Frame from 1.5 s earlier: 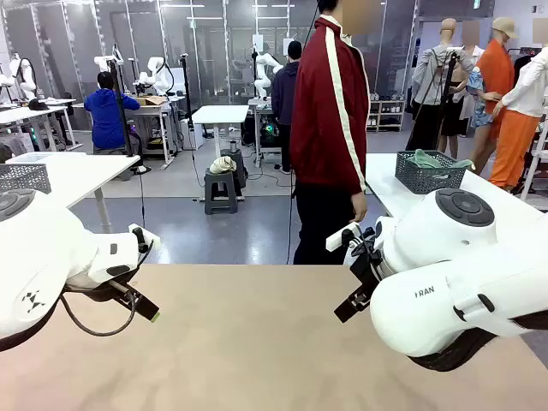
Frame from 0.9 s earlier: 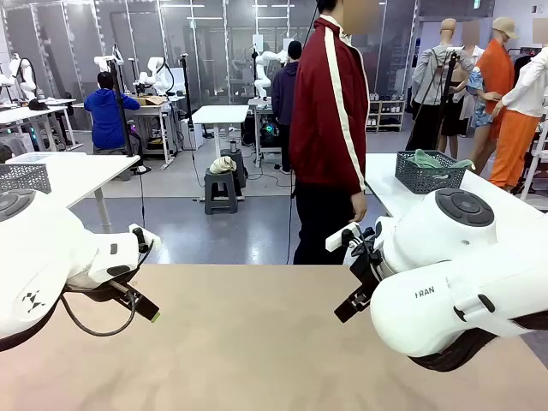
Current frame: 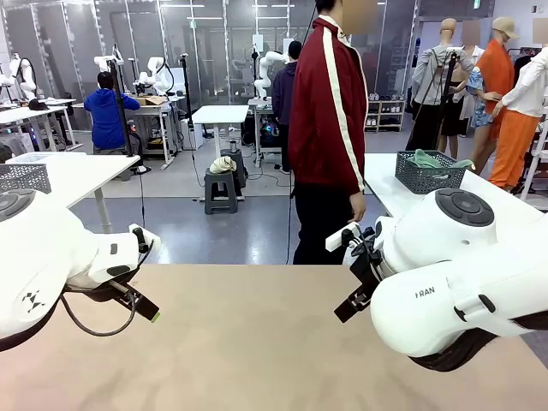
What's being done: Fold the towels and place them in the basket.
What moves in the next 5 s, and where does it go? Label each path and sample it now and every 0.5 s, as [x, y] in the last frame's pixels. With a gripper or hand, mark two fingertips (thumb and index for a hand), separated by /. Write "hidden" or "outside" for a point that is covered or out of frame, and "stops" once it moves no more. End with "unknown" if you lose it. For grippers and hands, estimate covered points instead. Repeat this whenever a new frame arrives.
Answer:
hand on the left: [360, 218]/[354, 223] [358, 218]/[351, 222] [357, 218]/[347, 222] [355, 216]/[345, 220] [351, 212]/[341, 216] [347, 208]/[337, 212] [352, 206]/[342, 211] [360, 212]/[350, 217] [368, 215]/[356, 219] [381, 200]/[371, 204] [403, 185]/[399, 193]
robot's left gripper: [153, 318]/[126, 299] [136, 281]/[109, 264] [61, 199]/[36, 184] [34, 160]/[11, 145] [33, 161]/[10, 147] [17, 154]/outside outside outside outside outside outside
robot's right gripper: [371, 295]/[341, 316] [395, 269]/[366, 289] [489, 198]/[461, 221] [535, 147]/[506, 175] [535, 147]/[506, 175] [541, 147]/[513, 176] outside outside outside outside outside

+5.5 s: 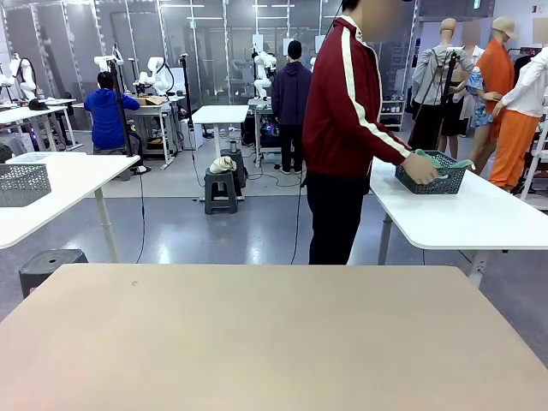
light blue towel: hidden hidden [415, 122] [412, 149] [409, 155] [408, 158] [408, 158] [408, 158] [408, 158] [409, 154] [419, 147]
dark gray perforated basket: [431, 172] [423, 161] [427, 124] [430, 112] [438, 124] [461, 172] [492, 201] [504, 203] stops
green towel: [433, 161] [429, 149] [410, 153] [404, 167] stops
hand on the left: [439, 165]/[437, 176] [435, 151]/[435, 163] [433, 119]/[438, 126] [434, 108]/[440, 114] [445, 117]/[449, 127] [405, 180]/[404, 191] [332, 230]/[328, 239] [331, 222]/[329, 232] [354, 220]/[350, 229] [369, 217]/[364, 225] [378, 184]/[375, 193]
hand on the right: outside outside [402, 107]/[409, 104] [401, 105]/[408, 103] [419, 110]/[424, 108] [442, 152]/[451, 151] [469, 173]/[481, 174] [466, 168]/[478, 162] [426, 153]/[434, 148] [407, 136]/[411, 132] [419, 117]/[425, 113]

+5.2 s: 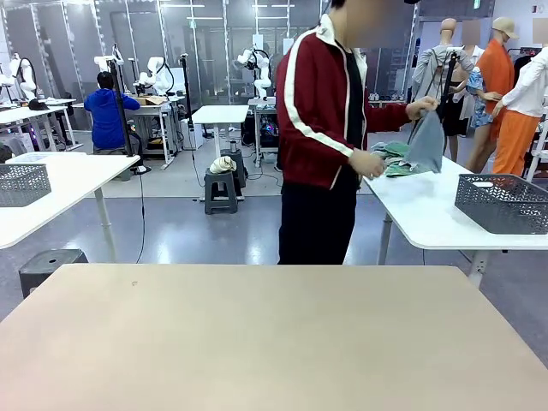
light blue towel: [426, 144] [297, 212] [249, 249] [251, 199] [269, 298] [274, 336] stops
hand on the left: [383, 163]/[381, 172] [307, 169]/[307, 181] [218, 212]/[218, 221] [190, 148]/[190, 161] [188, 205]/[183, 221] [212, 277]/[211, 292] [211, 271]/[208, 285] [202, 254]/[197, 269] [203, 247]/[199, 260] [221, 246]/[219, 256] [264, 244]/[261, 252]
hand on the right: [426, 109]/[435, 105] [314, 151]/[312, 156] [295, 220]/[301, 228] [331, 159]/[328, 170] [342, 202]/[338, 213] [331, 280]/[329, 293] [329, 280]/[332, 294] [346, 254]/[352, 265] [341, 234]/[346, 244] [328, 219]/[329, 228] [344, 206]/[345, 215]
robot's left gripper: outside outside outside outside outside outside outside outside outside outside [63, 142]/[90, 96]
robot's right gripper: outside outside outside outside outside outside outside outside outside outside [436, 135]/[444, 184]

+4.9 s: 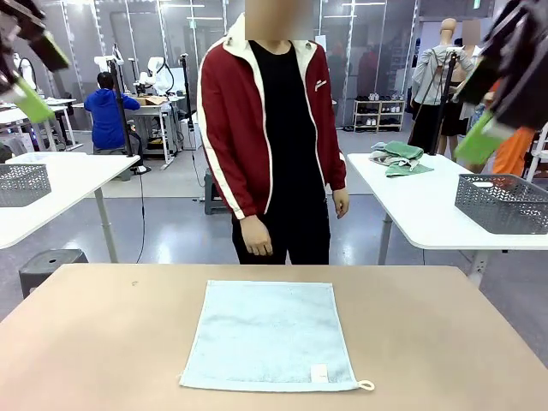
green towel: [404, 167] [404, 167] [404, 167] hidden hidden hidden hidden hidden [397, 126] [402, 123] [404, 146]
light gray towel: [394, 159] [394, 159] [394, 159] hidden hidden hidden hidden hidden hidden [416, 168] [417, 170]
hand on the left: [271, 246]/[270, 255] [314, 229]/[307, 237] [352, 223]/[340, 229] outside outside outside outside outside outside [423, 115]/[422, 125] [427, 115]/[426, 124]
hand on the right: [337, 209]/[338, 218] [372, 184]/[378, 187] [385, 174]/[394, 171] outside outside outside outside outside outside [391, 88]/[397, 83] [387, 113]/[394, 109]
robot's left gripper: [55, 123]/[78, 79] [68, 191]/[105, 143] [67, 190]/[104, 143] [98, 212]/[131, 163] [152, 287]/[175, 241] [163, 331]/[184, 285] [177, 369]/[194, 323] [178, 377]/[194, 330] [178, 380]/[193, 333] [181, 408]/[193, 362] [187, 408]/[197, 364]
robot's right gripper: [451, 117]/[454, 165] [421, 170]/[437, 223] [421, 169]/[437, 222] [401, 188]/[415, 241] [370, 251]/[382, 300] [355, 270]/[365, 319] [347, 306]/[357, 354] [345, 313]/[355, 361] [345, 315]/[355, 362] [344, 335]/[351, 380] [342, 347]/[348, 391]

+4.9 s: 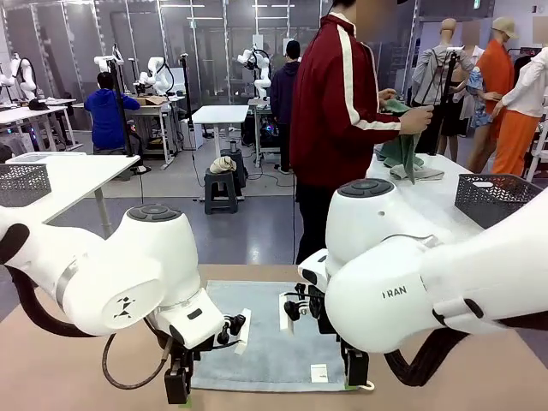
green towel: [406, 137] [399, 182] [398, 182] [435, 152] [426, 173] [414, 185] [406, 190] stops
hand on the left: [431, 108]/[430, 116] [413, 146]/[409, 155] [408, 163]/[402, 171] [461, 115]/[463, 124] [427, 155]/[425, 166] [403, 178]/[398, 188] [389, 187]/[381, 197] [426, 177]/[423, 187] [440, 179]/[438, 189] [444, 190]/[449, 199] [442, 195]/[440, 205]
hand on the right: [388, 100]/[396, 93] [384, 164]/[390, 170] [384, 164]/[390, 168] [428, 114]/[436, 111] [397, 142]/[404, 141] outside outside outside outside outside outside
robot's left gripper: [186, 408]/[197, 364] [189, 406]/[199, 362] [186, 407]/[197, 364] [186, 403]/[199, 361] [187, 402]/[198, 366] [188, 399]/[198, 367] [188, 394]/[195, 372] [191, 383]/[192, 381] [191, 382]/[191, 381] [191, 382]/[191, 381] [188, 374]/[189, 373]
robot's right gripper: [342, 344]/[349, 389] [341, 351]/[347, 395] [345, 359]/[351, 402] [344, 360]/[349, 402] [344, 368]/[348, 403] [344, 367]/[348, 398] [343, 371]/[347, 395] [344, 378]/[345, 384] [343, 379]/[344, 382] [343, 379]/[343, 381] [344, 370]/[344, 373]

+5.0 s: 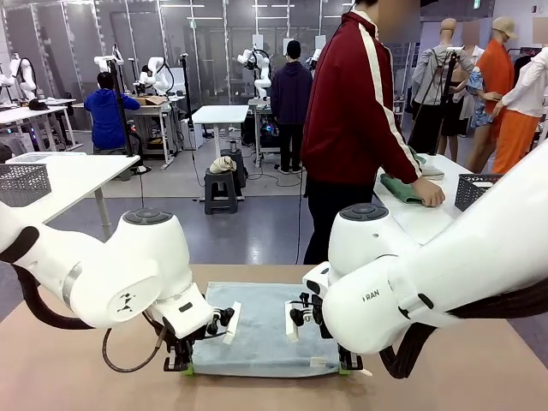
light blue towel: [269, 331] [268, 322] [268, 318] [267, 313] [267, 311] [267, 311] [267, 302] stops
green towel: [408, 189] [402, 171] hidden hidden hidden hidden hidden hidden hidden hidden [428, 210]
hand on the left: [442, 195]/[440, 205] [426, 187]/[423, 195] [419, 180]/[416, 188] [412, 173]/[409, 181] outside outside outside outside outside outside [446, 212]/[439, 221]
robot's left gripper: [188, 374]/[189, 373] [186, 351]/[186, 350] [192, 324]/[192, 323] [197, 299]/[197, 298] [199, 296]/[199, 295] [199, 294]/[199, 293] [205, 276]/[205, 275] [215, 273]/[215, 272] [217, 277]/[217, 276] [216, 284]/[217, 283] [212, 290]/[213, 287]
robot's right gripper: [344, 370]/[344, 373] [343, 354]/[343, 356] [340, 328]/[340, 330] [334, 306]/[334, 308] [336, 303]/[336, 305] [336, 301]/[336, 303] [331, 281]/[331, 282] [328, 278]/[328, 279] [325, 281]/[325, 283] [327, 287]/[327, 288] [330, 291]/[331, 294]

